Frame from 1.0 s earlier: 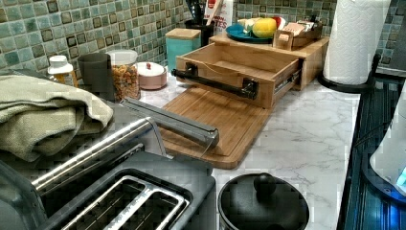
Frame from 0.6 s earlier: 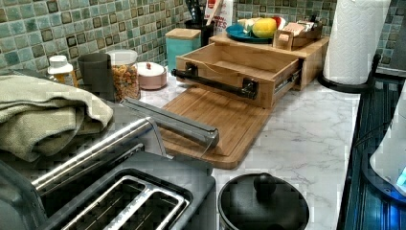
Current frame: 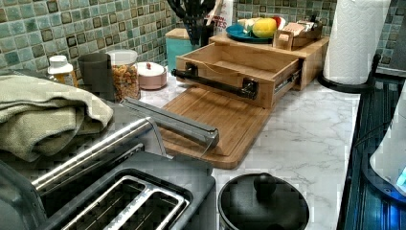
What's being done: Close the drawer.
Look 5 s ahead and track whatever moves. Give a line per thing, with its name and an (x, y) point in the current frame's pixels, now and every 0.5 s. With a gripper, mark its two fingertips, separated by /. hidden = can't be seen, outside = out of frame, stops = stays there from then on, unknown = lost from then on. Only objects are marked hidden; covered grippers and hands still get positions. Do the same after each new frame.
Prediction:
wooden drawer with black handle: (237, 72) (237, 72) (237, 72) (238, 72) (240, 71) (249, 66) (261, 59) (265, 57) stops
black robot gripper: (193, 44)/(197, 44) (192, 78)/(196, 78) (196, 90)/(200, 91) (202, 93)/(205, 93) (207, 90)/(211, 90) (221, 81)/(224, 82) (236, 72)/(239, 73) (242, 69)/(245, 69) stops

